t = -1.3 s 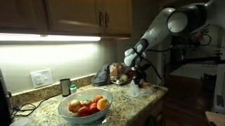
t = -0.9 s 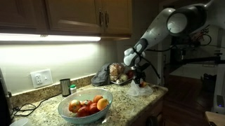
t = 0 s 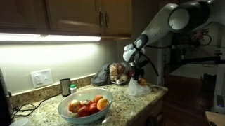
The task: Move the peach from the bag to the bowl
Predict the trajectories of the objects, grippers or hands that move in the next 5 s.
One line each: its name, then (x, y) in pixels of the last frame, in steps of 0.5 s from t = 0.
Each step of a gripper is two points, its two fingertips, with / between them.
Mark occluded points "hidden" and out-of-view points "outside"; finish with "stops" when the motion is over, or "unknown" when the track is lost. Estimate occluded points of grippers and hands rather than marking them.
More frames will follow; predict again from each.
peach: (142, 82) (140, 79) (139, 77) (138, 77) (137, 76) (134, 77) (128, 78) (118, 79) (110, 79) (107, 80) (106, 81)
gripper: (143, 80)/(139, 83) (142, 76)/(138, 79) (140, 76)/(136, 78) (139, 75)/(135, 77) (138, 75)/(134, 78) (135, 75)/(132, 78) (128, 76)/(126, 79) (119, 77)/(117, 80) (108, 77)/(106, 80) (107, 79)/(105, 81) (106, 79)/(105, 82)

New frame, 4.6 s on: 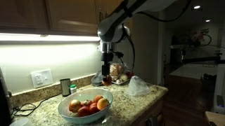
peach: (107, 81) (106, 81) (106, 81) (106, 82) (106, 81) (106, 81) (106, 82) (105, 87) (102, 92) (93, 98) (86, 102)

